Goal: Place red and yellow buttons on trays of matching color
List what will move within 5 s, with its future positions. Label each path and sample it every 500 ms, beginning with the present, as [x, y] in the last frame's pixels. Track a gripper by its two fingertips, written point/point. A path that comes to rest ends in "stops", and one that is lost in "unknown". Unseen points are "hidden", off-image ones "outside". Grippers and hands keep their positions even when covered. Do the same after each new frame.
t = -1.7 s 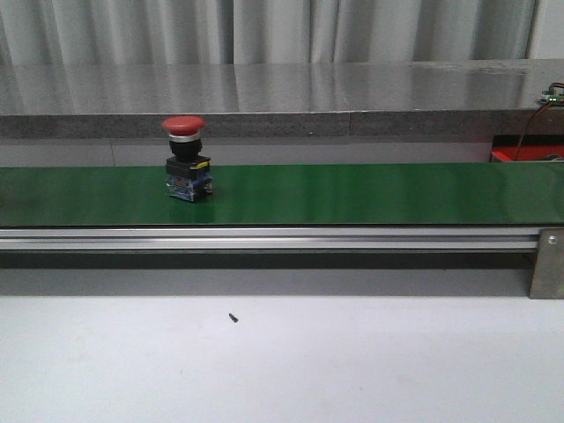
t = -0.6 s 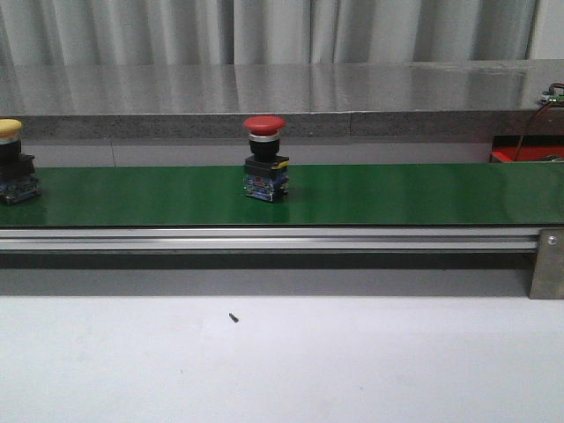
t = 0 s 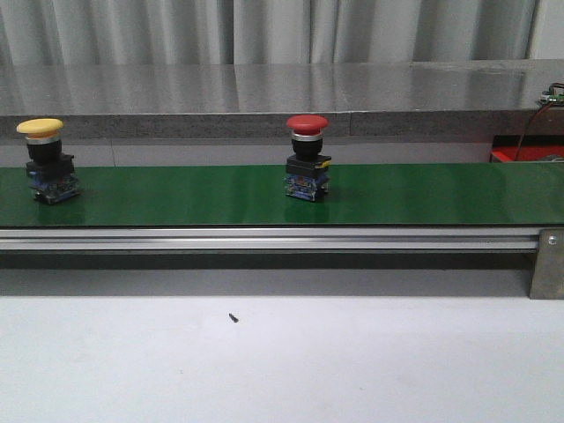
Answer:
red push button: [308, 158] [341, 158] [376, 157] [409, 157] hidden hidden hidden hidden hidden hidden hidden
yellow push button: [48, 161] [81, 161] [115, 161] [151, 160] [188, 160] [224, 160] [260, 160] [294, 160] [330, 159] [364, 159] [398, 159]
robot's right gripper: outside outside [415, 83]/[466, 86] [396, 145]/[436, 144] [460, 97]/[487, 97] outside outside outside outside [448, 103]/[483, 104] [387, 140]/[420, 137]

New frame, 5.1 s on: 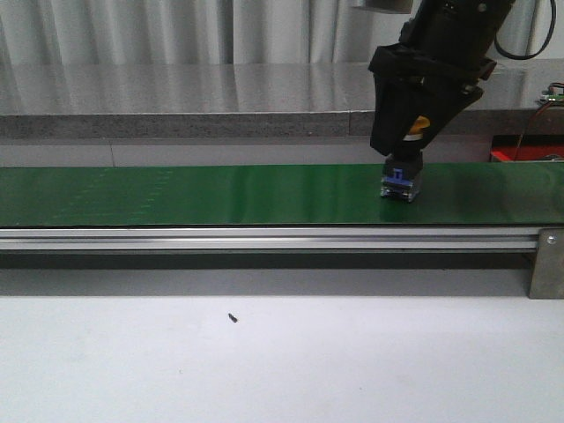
yellow push button: [405, 159] [471, 134] hidden hidden hidden hidden hidden hidden hidden hidden hidden
robot's right gripper: [388, 148]/[419, 144] [457, 121]/[483, 119] outside outside outside outside outside outside outside stops

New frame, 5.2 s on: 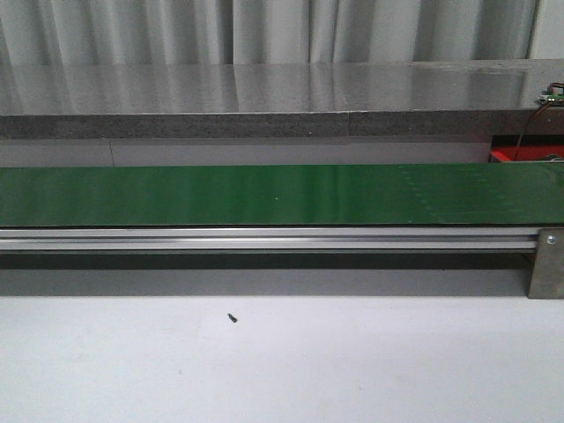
yellow push button: hidden hidden hidden hidden hidden hidden hidden hidden hidden [1, 181] [12, 171]

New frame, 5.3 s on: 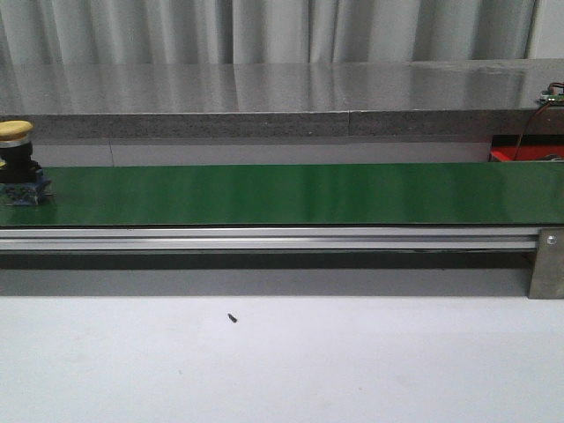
yellow push button: [20, 164] [53, 163] [87, 163] [124, 162] [160, 162] [196, 162] [231, 162] [265, 161] [300, 161] [336, 161] [371, 160]
yellow push button: hidden hidden hidden hidden hidden hidden hidden [8, 165] [28, 159] [59, 159] [92, 158]
robot's right gripper: outside outside outside outside outside outside outside outside outside outside [468, 83]/[517, 88]

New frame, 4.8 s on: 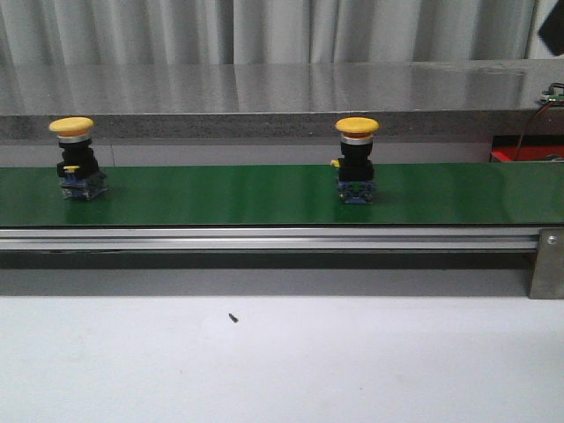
yellow push button: [356, 160] [393, 160] [426, 160] hidden hidden hidden hidden hidden hidden hidden hidden
yellow push button: [78, 159] [113, 158] [145, 158] [180, 158] [213, 158] [250, 158] [285, 157] [321, 156] [354, 156] [389, 156] [445, 140]
robot's right gripper: [549, 51]/outside [411, 113]/[456, 116] [408, 155]/[434, 156] outside outside outside outside [537, 71]/outside [391, 113]/[430, 113] [372, 144]/[403, 142] [430, 127]/[454, 128]

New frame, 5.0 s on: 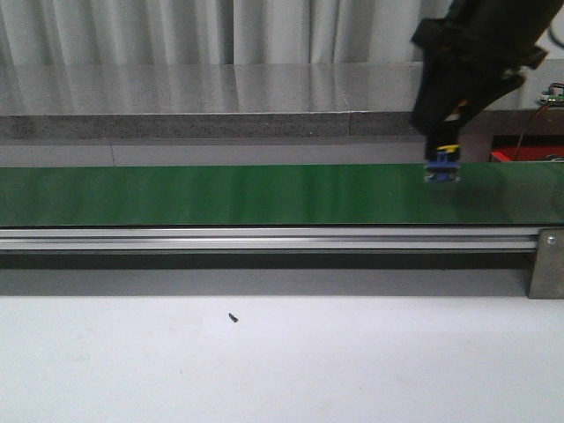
robot's right gripper: [430, 127]/[454, 128] outside outside outside outside outside outside outside outside outside outside

